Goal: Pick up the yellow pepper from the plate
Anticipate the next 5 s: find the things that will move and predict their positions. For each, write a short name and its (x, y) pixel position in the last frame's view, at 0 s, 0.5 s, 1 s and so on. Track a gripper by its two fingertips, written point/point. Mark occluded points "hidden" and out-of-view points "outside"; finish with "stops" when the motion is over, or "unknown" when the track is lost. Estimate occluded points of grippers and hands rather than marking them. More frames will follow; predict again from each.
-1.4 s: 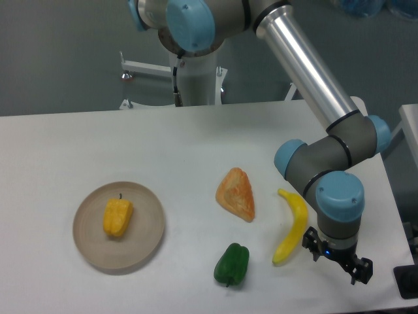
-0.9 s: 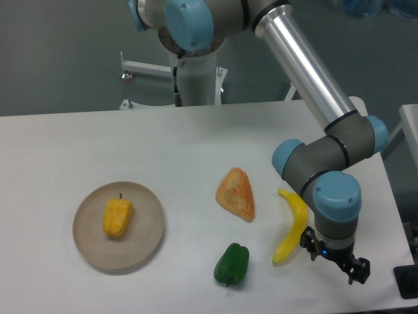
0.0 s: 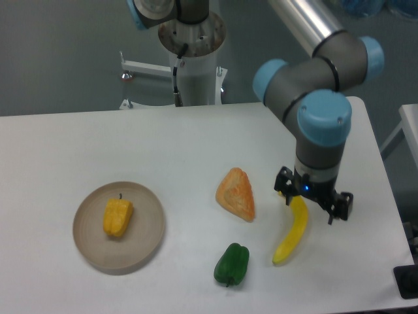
yellow pepper: (118, 217) (118, 217) (118, 217) (118, 217) (118, 217) (118, 217) (118, 217) (118, 217) (117, 217) (116, 217) (128, 216)
gripper: (329, 219)/(290, 202) (295, 193)/(256, 180) (209, 180)/(170, 176) (145, 197)/(108, 191) (133, 203)/(98, 196) (133, 204)/(99, 196) (131, 206)/(98, 197) (131, 209)/(99, 199) (133, 211)/(105, 203) (128, 211)/(110, 206) (126, 211)/(109, 206)

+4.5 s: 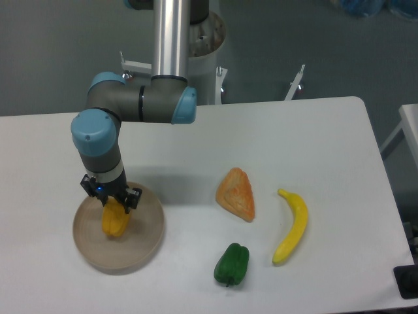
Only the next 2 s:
yellow pepper: (116, 217) (128, 216) (187, 210) (241, 210) (262, 218)
gripper: (128, 211)/(110, 206) (126, 211)/(109, 206) (201, 200)/(183, 195) (275, 196)/(257, 190) (283, 214)/(265, 208)

